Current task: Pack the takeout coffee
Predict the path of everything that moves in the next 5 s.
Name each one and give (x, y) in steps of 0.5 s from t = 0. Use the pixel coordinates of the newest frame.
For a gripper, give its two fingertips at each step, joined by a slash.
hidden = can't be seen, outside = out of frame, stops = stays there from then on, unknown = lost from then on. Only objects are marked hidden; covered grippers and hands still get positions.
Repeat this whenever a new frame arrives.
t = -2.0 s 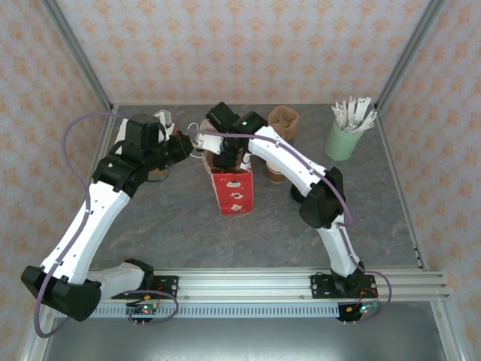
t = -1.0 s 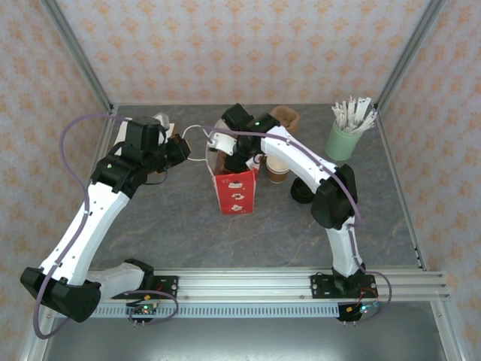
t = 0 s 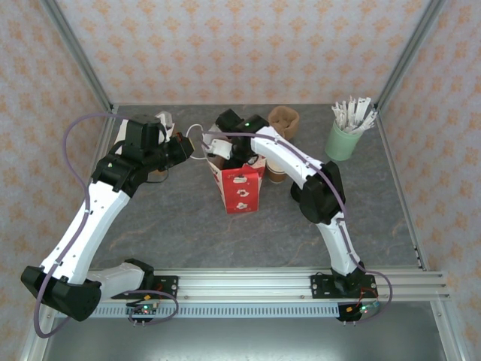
brown pulp cup carrier: (234, 171) (225, 165) (234, 170) (235, 170) (235, 170) (235, 171) (235, 171) (233, 171) stops
robot's left gripper: (191, 145)/(191, 145) (190, 145)/(190, 145) (187, 150)/(187, 150) (187, 153)/(200, 146) (172, 134)/(197, 125) (167, 107)/(193, 103) (195, 110)/(218, 112) (206, 125)/(221, 127) (201, 118)/(221, 120) (158, 108)/(189, 109) (149, 139)/(180, 133)
robot's right gripper: (231, 175)/(235, 164) (227, 166)/(234, 150) (221, 153)/(233, 133) (220, 123)/(241, 109) (262, 108)/(291, 104) (289, 121)/(321, 120) (292, 123)/(324, 122) (292, 124)/(324, 123) (292, 128)/(326, 126) (321, 137)/(355, 144) (326, 179)/(356, 189)

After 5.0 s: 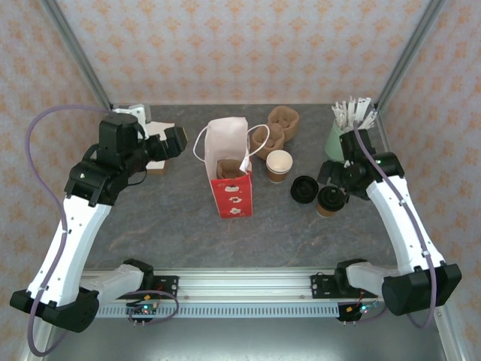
robot's right gripper: (326, 178)/(356, 189) (320, 189)/(347, 201) (320, 191)/(344, 201) (320, 193)/(342, 202) (320, 195)/(342, 202) (321, 189)/(344, 198) (317, 194)/(344, 202) (317, 196)/(345, 205) (317, 197)/(344, 205) (314, 196)/(341, 204) (316, 198)/(340, 205)

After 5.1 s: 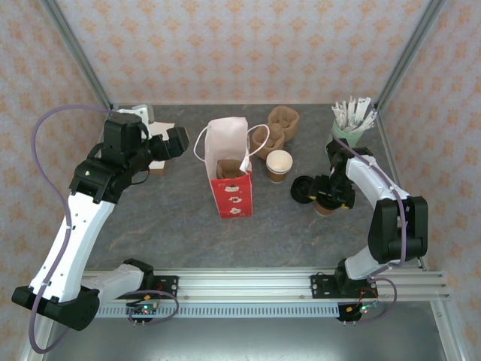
coffee cup with black lid: (328, 201) (332, 198) (333, 183) (316, 154) (285, 128) (262, 142) (239, 156) (229, 162) (230, 164) (230, 168) (231, 170)
robot's left gripper: (152, 140)/(182, 133) (153, 139)/(183, 133) (162, 137)/(191, 131) (169, 137)/(197, 131) (169, 138)/(197, 132) (166, 142)/(193, 135) (159, 148)/(186, 142) (183, 146)/(199, 142) (199, 146)/(199, 146) (201, 150)/(201, 150) (204, 153)/(204, 153)
robot's right gripper: (316, 198)/(340, 205) (319, 198)/(343, 204) (325, 181)/(349, 189) (308, 151)/(333, 157) (270, 130)/(297, 133) (230, 139)/(257, 140) (219, 152)/(245, 153) (215, 156)/(242, 156) (215, 156)/(241, 157) (218, 163)/(243, 163) (217, 165)/(243, 164)

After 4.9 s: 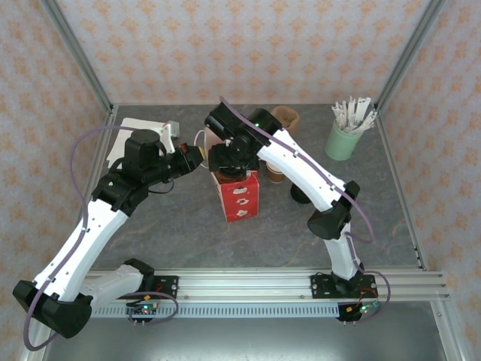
red and white paper bag: (234, 172) (234, 172) (235, 172) (242, 175) (243, 175) (243, 174) (245, 174) (246, 175) (250, 175) stops
brown pulp cup carrier: (233, 178) (233, 178) (234, 178) (240, 179) (241, 179) (241, 178) (242, 178) (243, 178) hidden hidden hidden
coffee cup with black lid: (232, 171) (228, 164) (230, 162) (239, 169) (240, 168) (240, 162) (234, 158) (239, 167) (245, 172) (251, 177) (252, 180)
robot's left gripper: (203, 153)/(204, 153) (204, 158)/(204, 158) (203, 158)/(203, 158) (203, 158)/(204, 158) (204, 158)/(204, 158) (206, 159)/(206, 159) (211, 160)/(212, 160) stops
robot's right gripper: (218, 167)/(243, 166) (215, 159)/(240, 158) (218, 157)/(243, 157) (230, 165)/(255, 162) (228, 169)/(253, 165) (228, 159)/(253, 156) (221, 152)/(245, 151) (230, 164)/(255, 161) (237, 177)/(262, 174) (242, 183)/(266, 180) (245, 191)/(267, 187)

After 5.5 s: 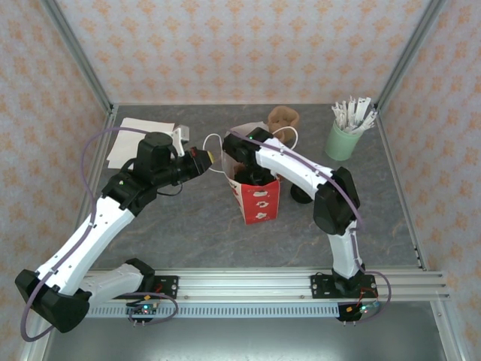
robot's left gripper: (212, 158)/(212, 158) (215, 158)/(217, 157) (217, 158)/(219, 157) (220, 156)/(222, 155) (220, 155)/(222, 154) (220, 155)/(223, 155) (222, 157)/(225, 156) stops

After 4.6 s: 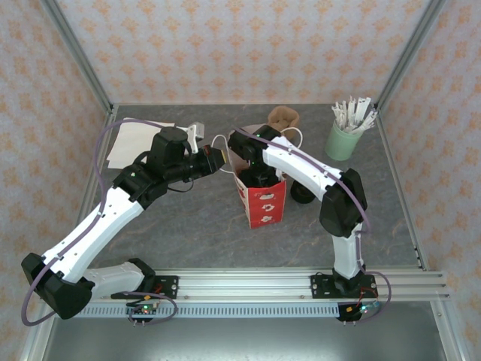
red and white paper bag: (260, 175) (261, 176) (263, 178) (264, 179) (265, 180) (265, 181) (265, 182) (266, 183) (268, 182) (270, 184) (269, 186)
brown pulp cup carrier: (255, 181) hidden hidden hidden hidden hidden (260, 187) (261, 187) (263, 187) (268, 190) (268, 190)
coffee cup with black lid: (259, 183) (260, 183) (262, 185) (263, 186) (264, 187) (265, 189) (267, 190) (268, 192) (271, 190) stops
robot's right gripper: (250, 195)/(272, 191) (250, 192)/(273, 188) (251, 193)/(274, 189) (253, 196)/(276, 191) (254, 198)/(277, 193) (256, 202)/(279, 198) (258, 207)/(280, 202) (260, 211)/(282, 206) (262, 209)/(284, 204) (265, 210)/(288, 205) (265, 214)/(288, 209)

